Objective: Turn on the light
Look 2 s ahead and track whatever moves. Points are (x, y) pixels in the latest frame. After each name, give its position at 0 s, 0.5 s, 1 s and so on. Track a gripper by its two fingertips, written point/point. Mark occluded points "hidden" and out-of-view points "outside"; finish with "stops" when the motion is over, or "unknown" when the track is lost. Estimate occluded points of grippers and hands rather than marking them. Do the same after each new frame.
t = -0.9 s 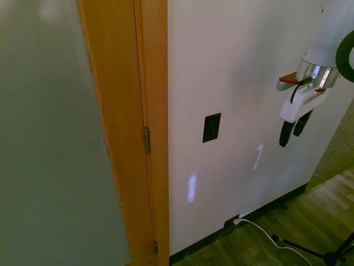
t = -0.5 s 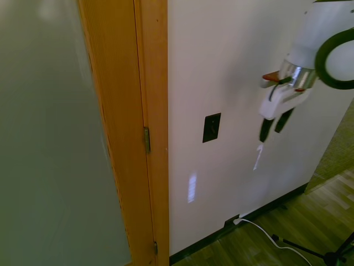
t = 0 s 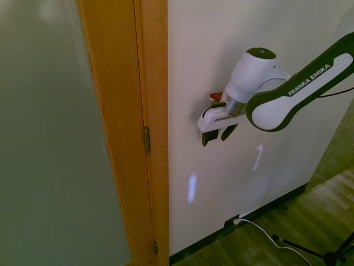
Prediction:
robot gripper: (204, 146)/(223, 140) (205, 137)/(225, 133) (208, 136)/(223, 133) (209, 135)/(220, 132) (210, 133)/(216, 132)

